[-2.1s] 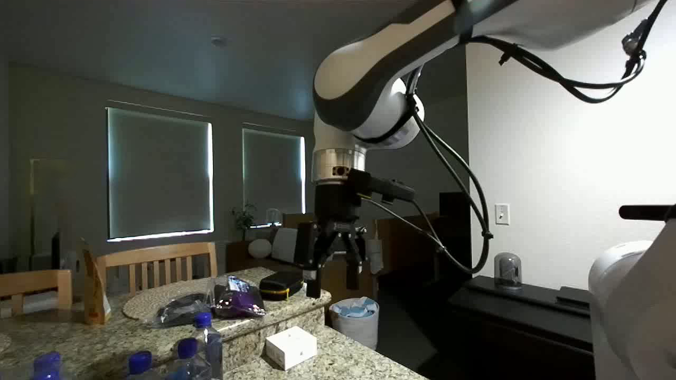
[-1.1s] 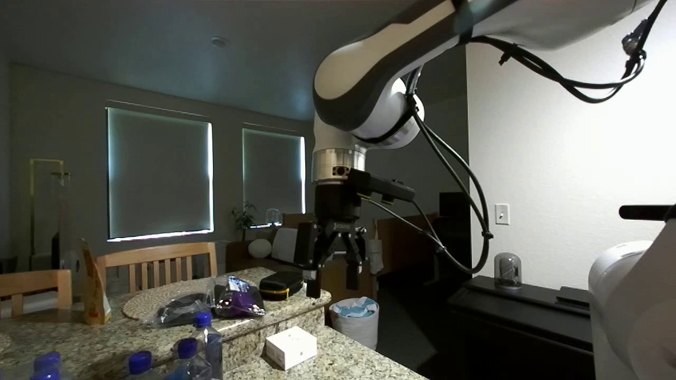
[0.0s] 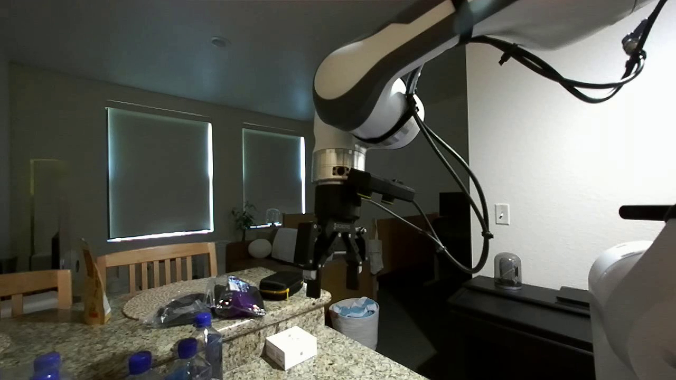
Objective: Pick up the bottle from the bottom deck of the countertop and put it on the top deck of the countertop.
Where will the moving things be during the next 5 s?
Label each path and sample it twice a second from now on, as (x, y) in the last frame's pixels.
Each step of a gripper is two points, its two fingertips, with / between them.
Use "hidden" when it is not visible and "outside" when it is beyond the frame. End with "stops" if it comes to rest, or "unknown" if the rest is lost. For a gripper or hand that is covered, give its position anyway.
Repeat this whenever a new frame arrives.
gripper: (352, 289)/(315, 297) (352, 289)/(315, 297) (352, 289)/(315, 297) (352, 289)/(315, 297) (352, 289)/(315, 297) (316, 307)/(276, 318) (226, 333)/(173, 355) (222, 339)/(171, 361) (199, 341)/(151, 362) (193, 341)/(151, 361) (195, 328)/(155, 345)

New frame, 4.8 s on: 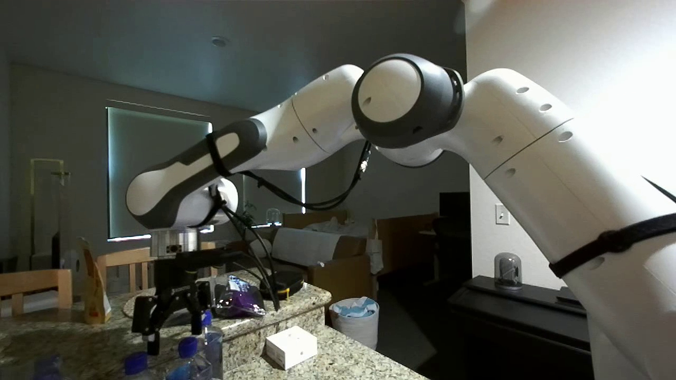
gripper: (196, 334)/(156, 353) (193, 317)/(153, 332) (207, 295)/(171, 308) (222, 303)/(187, 317) (223, 319)/(192, 332) (212, 330)/(195, 337) (199, 330)/(198, 331) (198, 328)/(186, 333) (209, 318)/(178, 330) (215, 315)/(179, 328) (207, 323)/(190, 330)

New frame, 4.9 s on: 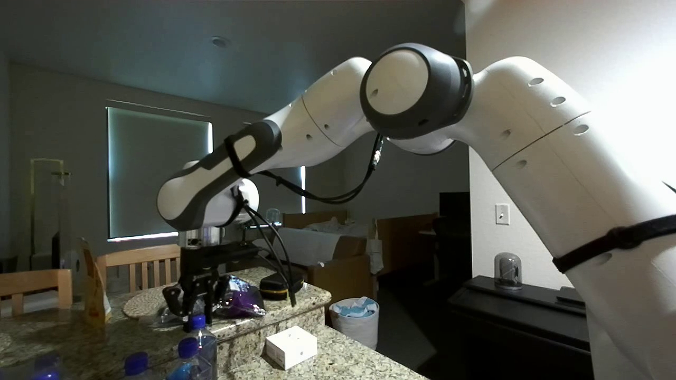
clear bottle with blue cap and red flower label: (196, 361) (198, 359) (200, 350) (177, 329) (149, 326) (137, 329) (134, 311) (130, 308) (127, 307) stops
gripper: (208, 322)/(188, 330) (206, 324)/(192, 330) (208, 312)/(194, 318) (185, 287)/(171, 292) (154, 283)/(138, 287) (144, 290)/(127, 294) (143, 269)/(126, 273) (120, 255)/(104, 258) (131, 269)/(115, 273) (146, 271)/(118, 279) (157, 269)/(115, 282)

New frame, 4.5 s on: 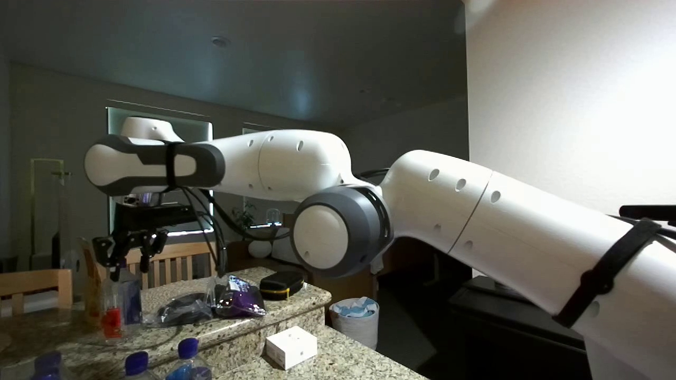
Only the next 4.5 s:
gripper: (144, 271)/(118, 278) (157, 269)/(115, 282) (159, 262)/(116, 274) (177, 235)/(135, 243) (221, 209)/(185, 211) (249, 200)/(216, 201) (248, 211)/(214, 212) (243, 218)/(209, 217) (231, 217)/(199, 206) (232, 228)/(207, 213)

